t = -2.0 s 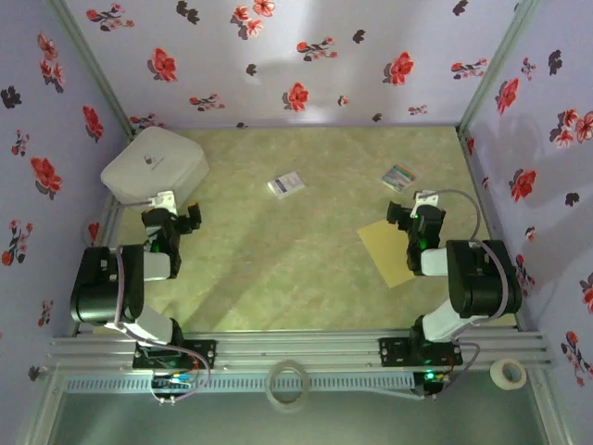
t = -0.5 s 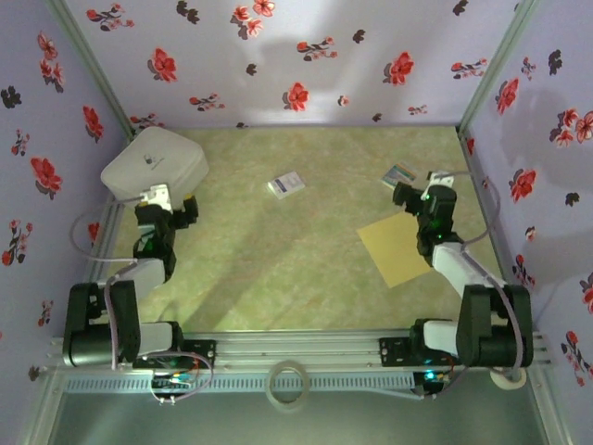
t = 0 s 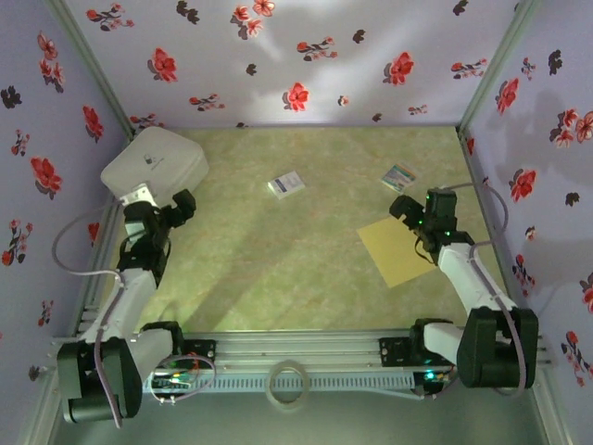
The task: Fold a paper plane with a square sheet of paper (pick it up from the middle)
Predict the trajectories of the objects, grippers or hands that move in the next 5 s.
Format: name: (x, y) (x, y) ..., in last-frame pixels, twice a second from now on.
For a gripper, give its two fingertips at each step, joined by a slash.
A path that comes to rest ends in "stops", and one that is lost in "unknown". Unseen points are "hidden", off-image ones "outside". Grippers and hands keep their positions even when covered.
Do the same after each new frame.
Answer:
yellow square sheet of paper: (404, 247) (404, 247) (389, 247) (369, 254) (360, 256) (347, 256) (326, 257) (323, 259) stops
robot's left gripper: (155, 206)/(184, 192) (183, 216)/(204, 201) (183, 225)/(204, 209) (179, 233)/(198, 213) (195, 227)/(213, 212) (201, 228)/(219, 214) (203, 230)/(222, 217) (204, 231)/(226, 221) stops
robot's right gripper: (400, 206)/(425, 224) (384, 228)/(406, 248) (369, 228)/(388, 249) (346, 236)/(363, 261) (351, 240)/(374, 256) (341, 240)/(361, 257) (323, 239)/(339, 262) (314, 231)/(333, 250) (324, 242)/(344, 258) (325, 251)/(342, 269) (326, 239)/(342, 259)

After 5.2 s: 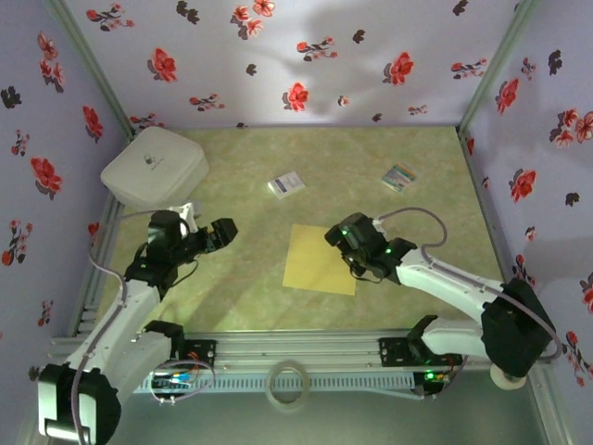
robot's left gripper: (217, 233)/(236, 225) (264, 234)/(285, 231) (312, 244)/(338, 249) (306, 250)/(335, 257) (296, 258)/(323, 266) (281, 253)/(310, 260) (291, 251)/(321, 255) (296, 255)/(325, 260) stops
robot's right gripper: (333, 237)/(351, 257) (362, 242)/(384, 262) (378, 243)/(399, 266) (374, 245)/(394, 268) (373, 244)/(394, 268) (369, 240)/(389, 263) (364, 237)/(384, 260) stops

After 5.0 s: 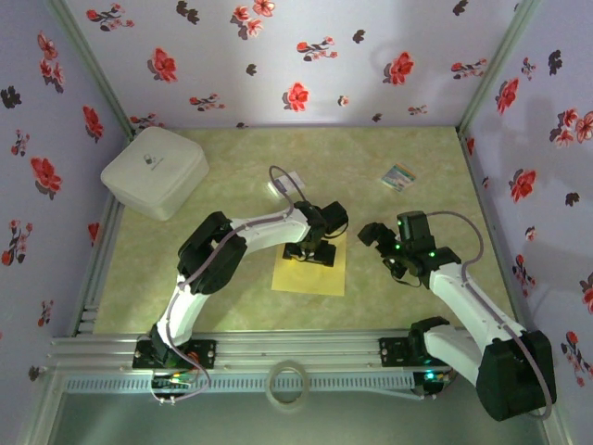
yellow square sheet of paper: (309, 261) (309, 261) (309, 260) (309, 260) (313, 251) (324, 244) (331, 241) (329, 244) (320, 248) (313, 249) (310, 250)
robot's left gripper: (295, 258)/(323, 263) (296, 258)/(323, 263) (299, 258)/(317, 261) (300, 256)/(313, 258) (303, 248)/(316, 247) (317, 241)/(328, 239) (325, 239)/(333, 235) (322, 243)/(329, 239) (310, 250)/(318, 246) (299, 251)/(311, 244) (289, 255)/(306, 250)
robot's right gripper: (363, 237)/(384, 259) (364, 236)/(384, 259) (364, 236)/(385, 259) (369, 240)/(390, 263) (370, 235)/(389, 259) (369, 227)/(387, 251) (370, 224)/(387, 247) (369, 224)/(387, 247) (365, 224)/(383, 246) (354, 229)/(372, 250) (351, 229)/(369, 250)

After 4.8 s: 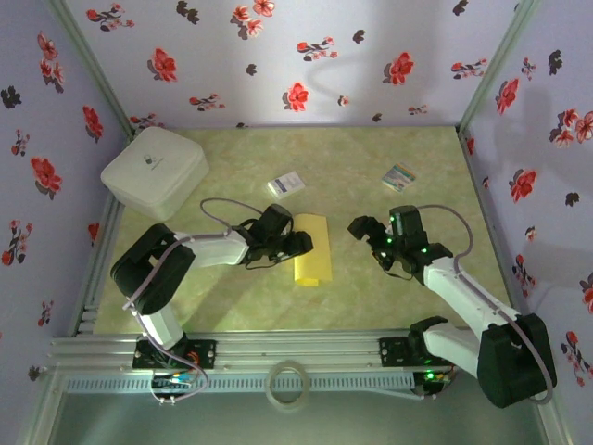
robot's left gripper: (294, 252)/(310, 246) (286, 254)/(301, 250) (282, 254)/(296, 250) stops
robot's right gripper: (352, 229)/(370, 250) (349, 231)/(368, 251) (348, 232)/(367, 252) (347, 232)/(367, 253) (347, 232)/(367, 253) (348, 232)/(367, 253) (347, 231)/(367, 252) (346, 231)/(366, 252) (345, 232)/(365, 252) (343, 233)/(363, 252) (338, 242)/(345, 248)

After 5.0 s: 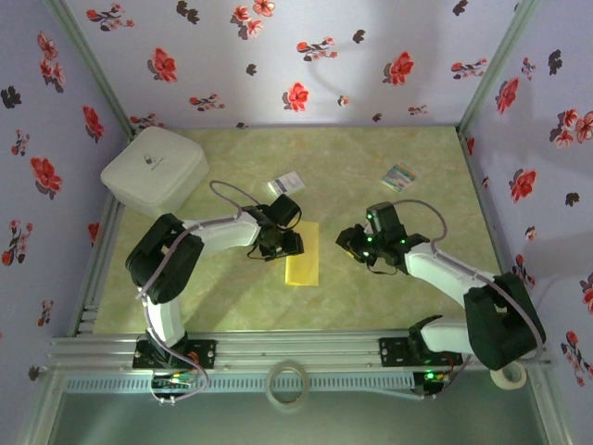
robot's left gripper: (281, 256)/(297, 252) (281, 256)/(298, 253) (281, 256)/(298, 253) (281, 256)/(298, 253) (281, 256)/(298, 253) (281, 256)/(299, 252) (289, 239)/(307, 234) (287, 248)/(305, 242) (280, 246)/(297, 240) (275, 236)/(293, 229) (282, 245)/(297, 239)
robot's right gripper: (338, 242)/(344, 248) (332, 243)/(336, 246) (327, 245)/(330, 247) (320, 248)/(321, 248) (309, 250)/(309, 250) (312, 253)/(312, 254) (317, 251)/(317, 251) (316, 252)/(317, 252) (310, 249)/(310, 249) stops

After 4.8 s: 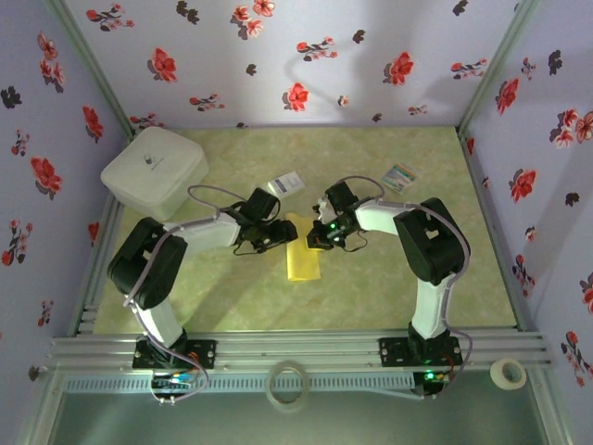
robot's right gripper: (308, 248)/(309, 248) (308, 248)/(309, 248) (333, 227)/(335, 228) (334, 227)/(336, 229) (334, 229)/(336, 230) (333, 229)/(335, 230) (330, 231)/(332, 232) (314, 238)/(314, 239) (327, 234)/(327, 235) (308, 242)/(309, 242) (307, 246)/(308, 246)

